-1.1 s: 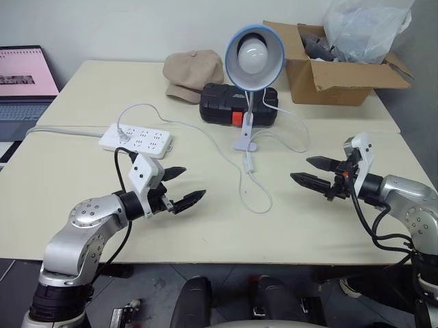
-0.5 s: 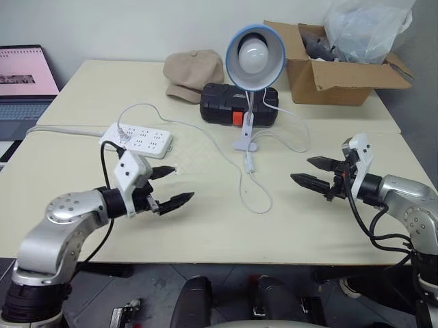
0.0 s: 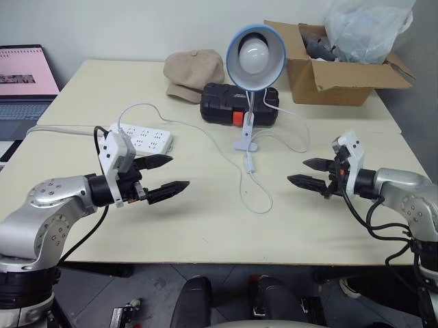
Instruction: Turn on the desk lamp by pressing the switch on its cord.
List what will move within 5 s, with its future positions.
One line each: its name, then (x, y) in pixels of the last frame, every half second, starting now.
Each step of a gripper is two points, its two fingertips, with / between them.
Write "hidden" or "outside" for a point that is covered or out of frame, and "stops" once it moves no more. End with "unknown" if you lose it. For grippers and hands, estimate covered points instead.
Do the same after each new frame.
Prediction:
white inline cord switch: (249, 163) (249, 163) (249, 163) (247, 164) (245, 164) (249, 161) (254, 151) (250, 148) (244, 152) (244, 154) (245, 156)
left gripper: (172, 158)/(190, 182) (186, 164)/(201, 189) (194, 169)/(209, 194) (198, 173)/(212, 199) (199, 177)/(212, 203) (199, 174)/(212, 200) (203, 157)/(216, 180) (222, 146)/(232, 163) (247, 146)/(252, 159) (249, 150)/(253, 158) (250, 160)/(253, 162)
right gripper: (302, 162)/(287, 178) (281, 155)/(270, 166) (256, 151)/(250, 157) (243, 150)/(239, 154) (241, 150)/(237, 154) (246, 148)/(244, 150) (250, 137)/(249, 139) (244, 132)/(243, 134) (237, 133)/(235, 135) stops

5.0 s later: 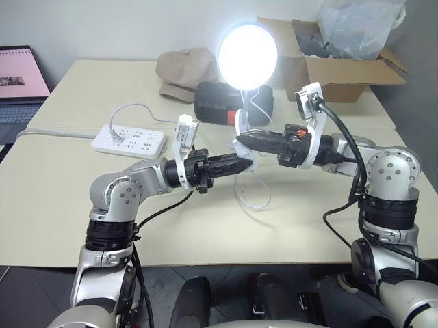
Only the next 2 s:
white inline cord switch: (245, 156) (248, 157) (251, 158) (255, 159) (243, 162)
left gripper: (250, 160)/(253, 162) (241, 164)/(245, 175) (228, 170)/(235, 191) (216, 175)/(224, 208) (206, 168)/(218, 199)
right gripper: (237, 136)/(236, 138) (242, 138)/(240, 140) (247, 141)/(245, 143) (251, 144)/(249, 146) (253, 145)/(251, 147)

